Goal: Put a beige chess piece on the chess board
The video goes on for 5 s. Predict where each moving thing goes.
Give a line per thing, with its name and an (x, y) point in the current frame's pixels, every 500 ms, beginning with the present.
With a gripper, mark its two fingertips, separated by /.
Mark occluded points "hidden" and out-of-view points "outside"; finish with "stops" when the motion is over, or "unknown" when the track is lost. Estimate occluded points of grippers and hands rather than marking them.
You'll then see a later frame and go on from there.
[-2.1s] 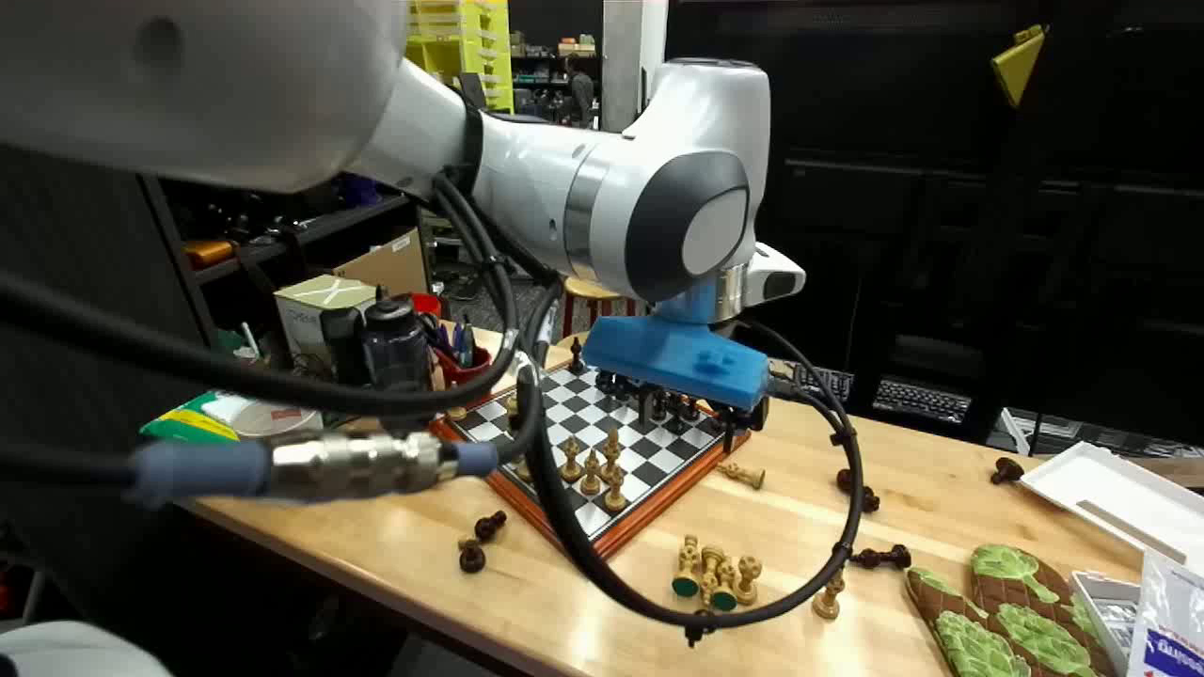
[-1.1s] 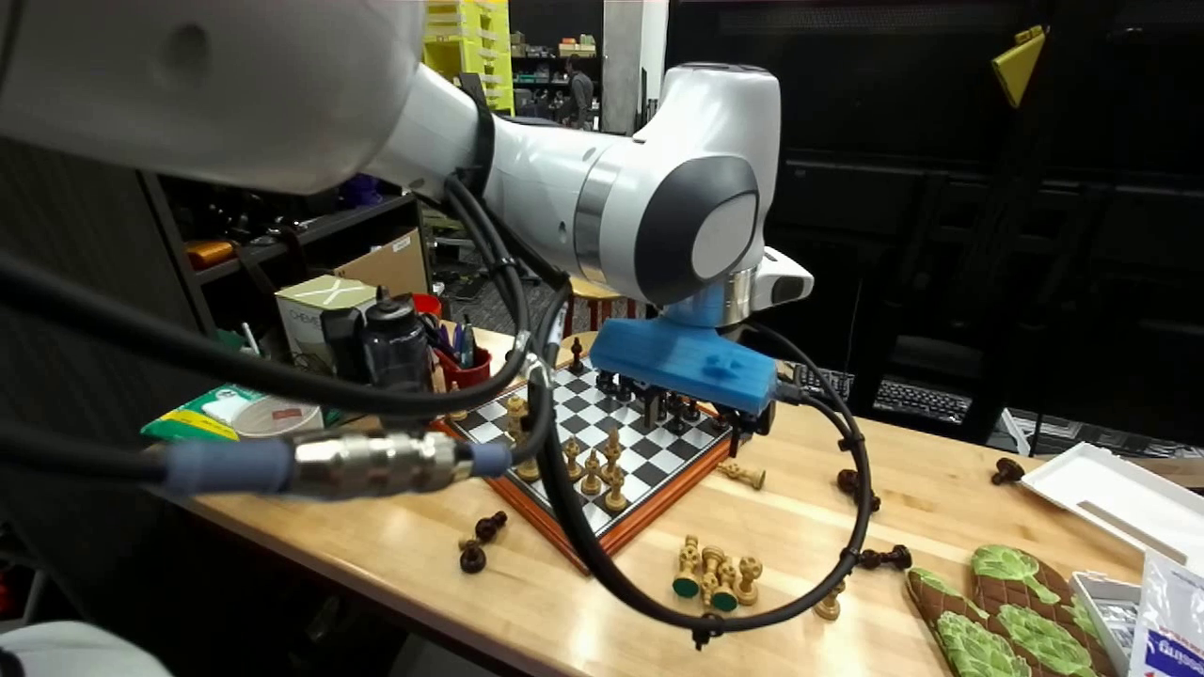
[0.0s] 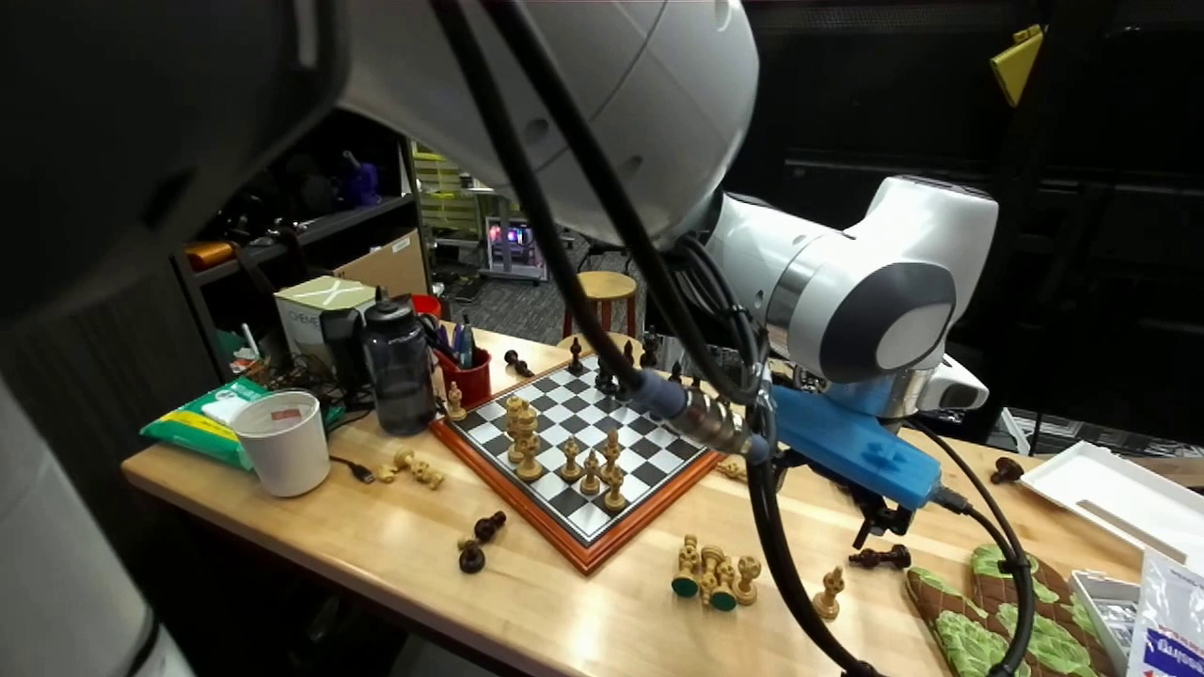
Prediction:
beige chess piece: (828, 594) (828, 594) (828, 594) (827, 593) (823, 589) (810, 565) (779, 501) (712, 430) (659, 413) (622, 422) (603, 422)
gripper: (854, 542)/(776, 495) (875, 562)/(799, 509) (879, 587)/(805, 528) (855, 595)/(806, 553) (832, 582)/(817, 569) (830, 576)/(815, 563) (807, 509)/(790, 500) (719, 427)/(702, 421) (652, 403)/(635, 399) (613, 408)/(597, 406) (613, 412)/(597, 410)

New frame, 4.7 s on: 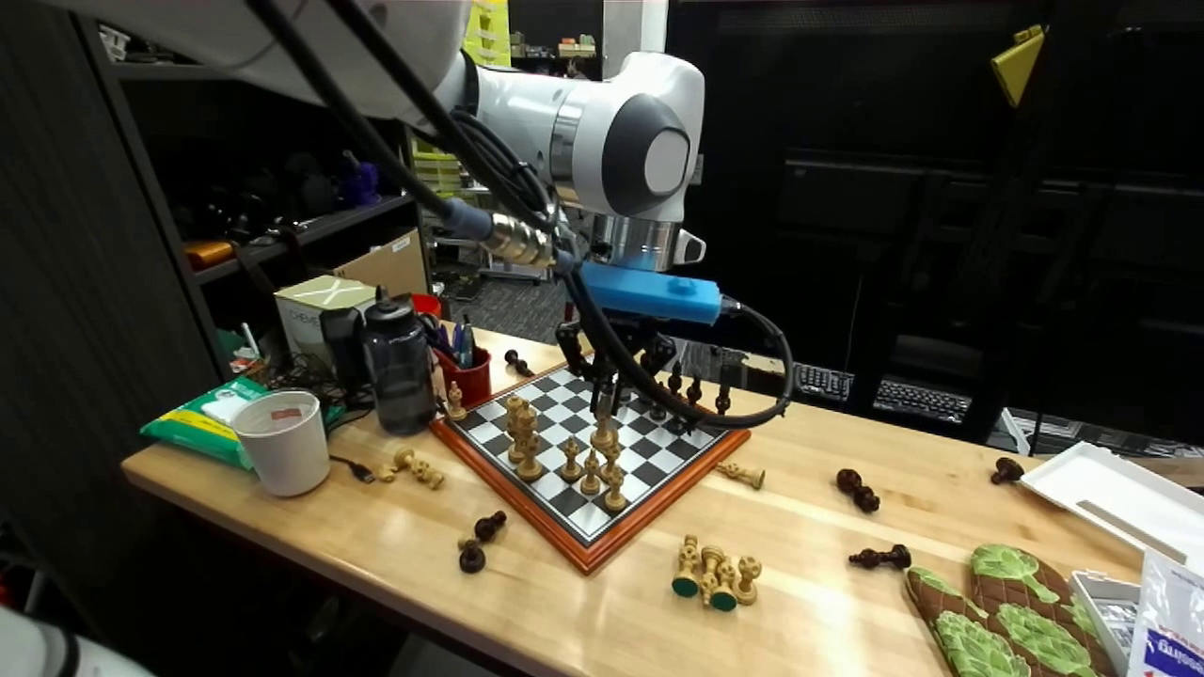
beige chess piece: (604, 427) (602, 418) (600, 409) (581, 387) (569, 389) (564, 399) (560, 411) (552, 424) (545, 432) (548, 440) (552, 445)
gripper: (612, 414)/(596, 412) (613, 412)/(597, 410) (611, 401)/(595, 400) (588, 369)/(573, 369) (575, 376)/(561, 376) (572, 386)/(559, 387) (569, 398)/(556, 398) (562, 412)/(550, 412) (554, 423)/(542, 422) (558, 427)/(545, 427) (562, 430)/(550, 429)

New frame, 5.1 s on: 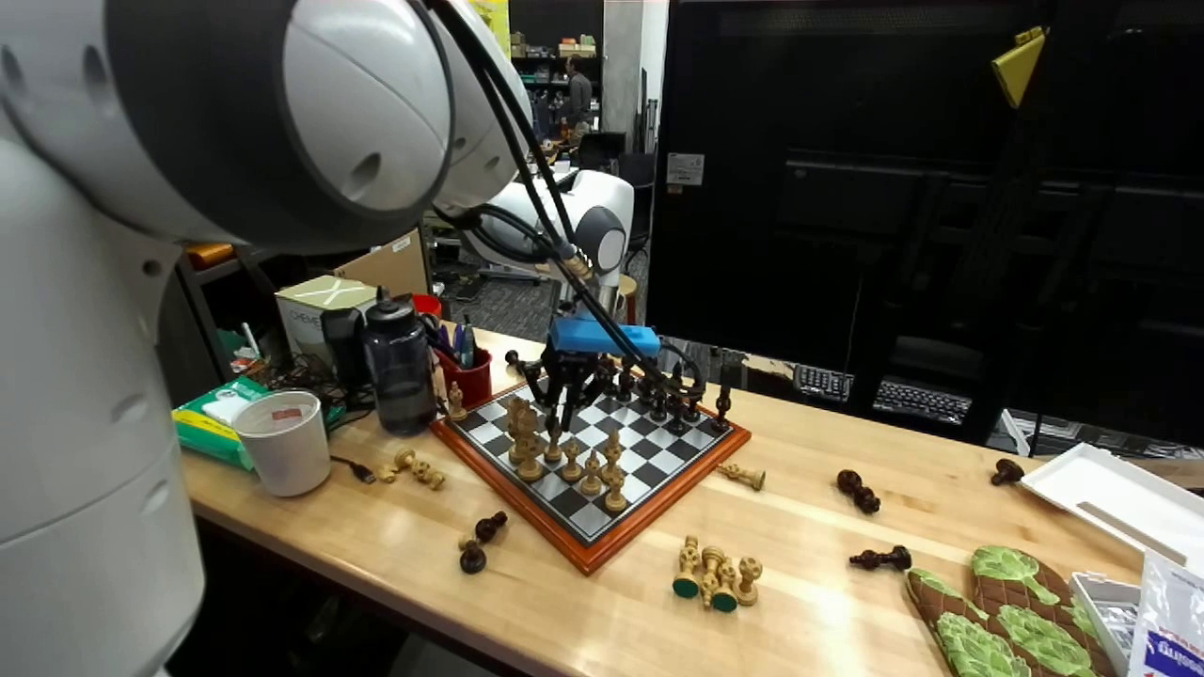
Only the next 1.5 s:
gripper: (562, 430)/(550, 430) (574, 428)/(539, 428) (591, 416)/(535, 417) (607, 385)/(547, 388)

